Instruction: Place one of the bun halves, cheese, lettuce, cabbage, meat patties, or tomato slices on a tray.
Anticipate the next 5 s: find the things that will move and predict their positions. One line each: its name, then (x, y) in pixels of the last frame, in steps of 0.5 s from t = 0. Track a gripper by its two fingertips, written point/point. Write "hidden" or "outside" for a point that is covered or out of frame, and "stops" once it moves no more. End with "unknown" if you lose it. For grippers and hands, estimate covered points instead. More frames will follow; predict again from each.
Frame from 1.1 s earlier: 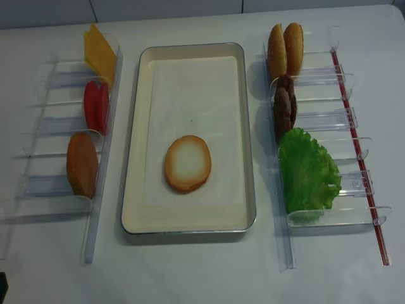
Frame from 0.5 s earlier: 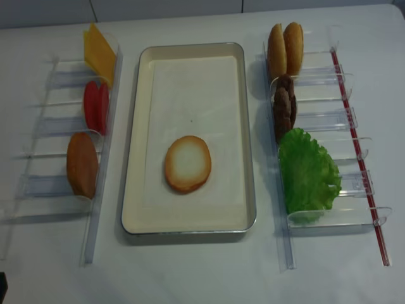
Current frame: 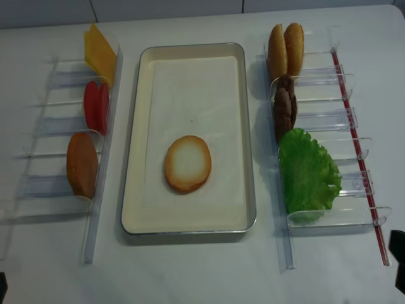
round green lettuce leaf: (305, 171) (305, 171) (305, 171) (305, 171) (302, 169) (289, 163) (249, 152) (206, 144) (169, 148) (176, 154) (182, 161)
right black gripper: outside (328, 198)/(349, 217) (313, 182)/(337, 199) (300, 166)/(321, 179) (303, 164)/(308, 168) (292, 157)/(296, 160) (250, 146)/(254, 149) (206, 136)/(210, 139) (166, 134)/(170, 138) (177, 139)/(181, 143) (188, 144)/(193, 148)

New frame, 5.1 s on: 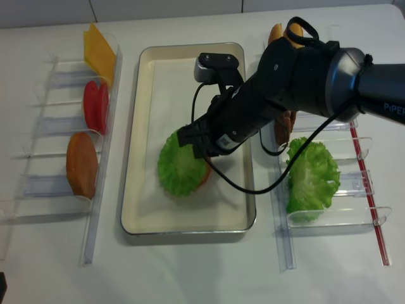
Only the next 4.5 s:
right black gripper: (189, 144)/(194, 149) (189, 143)/(196, 148) (188, 145)/(199, 152) (207, 145)/(225, 154) (248, 148)/(272, 159) (299, 158)/(330, 171) outside outside outside outside

